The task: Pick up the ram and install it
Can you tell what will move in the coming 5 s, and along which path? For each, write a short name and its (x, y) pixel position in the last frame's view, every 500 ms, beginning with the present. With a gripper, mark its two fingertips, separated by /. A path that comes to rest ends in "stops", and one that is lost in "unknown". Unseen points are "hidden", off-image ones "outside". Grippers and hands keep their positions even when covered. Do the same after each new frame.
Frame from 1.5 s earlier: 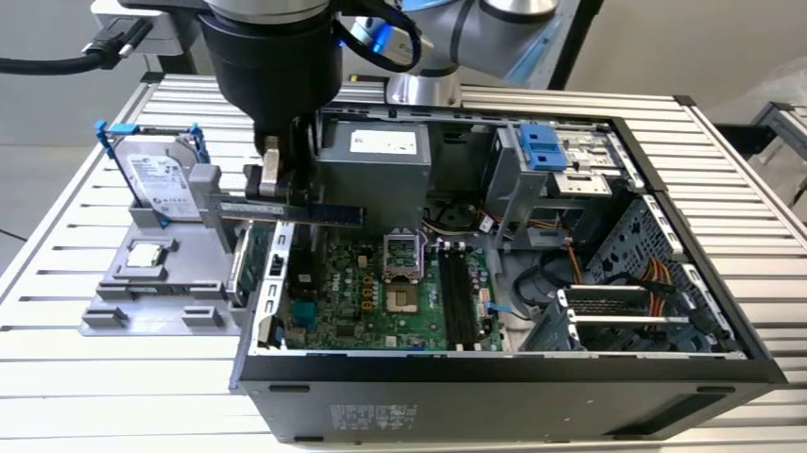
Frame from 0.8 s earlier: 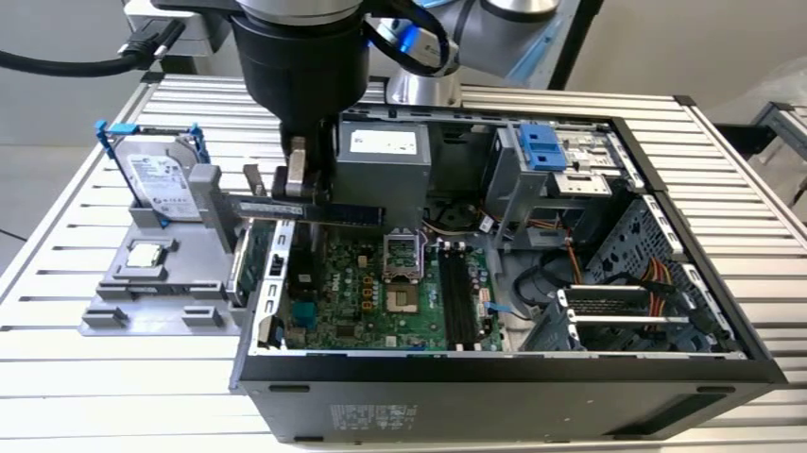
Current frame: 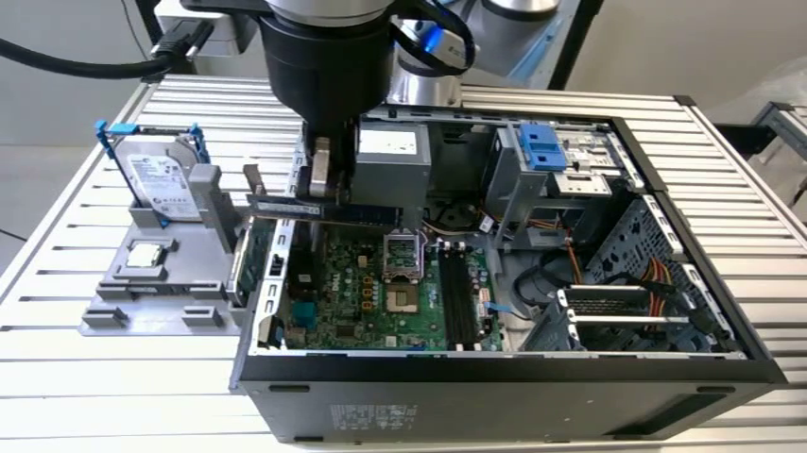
RAM stick: (324, 211) (336, 211) (348, 211) (361, 211) (375, 211) (387, 211) (399, 210) (411, 210) (422, 211) (433, 211) (444, 211)
gripper: (340, 211)/(340, 211) (353, 211)/(353, 211) (364, 212)/(364, 212) (376, 212)/(376, 212) (387, 212)/(387, 212) (399, 212)/(399, 212) (410, 212)/(410, 212) (421, 212)/(421, 212) (433, 212)/(433, 212) (444, 213)/(444, 213) (455, 213)/(455, 213)

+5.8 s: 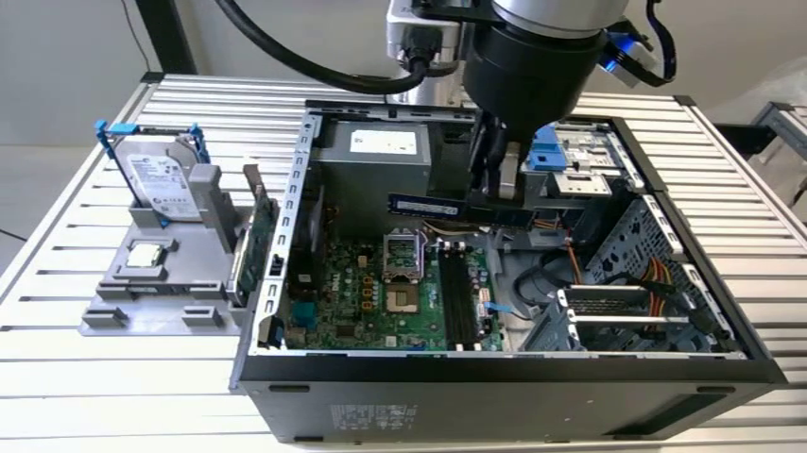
RAM stick: (462, 211) (473, 211) (484, 211) (494, 211) (500, 210) (504, 210) stops
gripper: (473, 213)/(473, 213) (484, 213)/(484, 213) (495, 213)/(495, 213) (505, 213)/(505, 213) (513, 213)/(513, 213) (516, 213)/(516, 213) stops

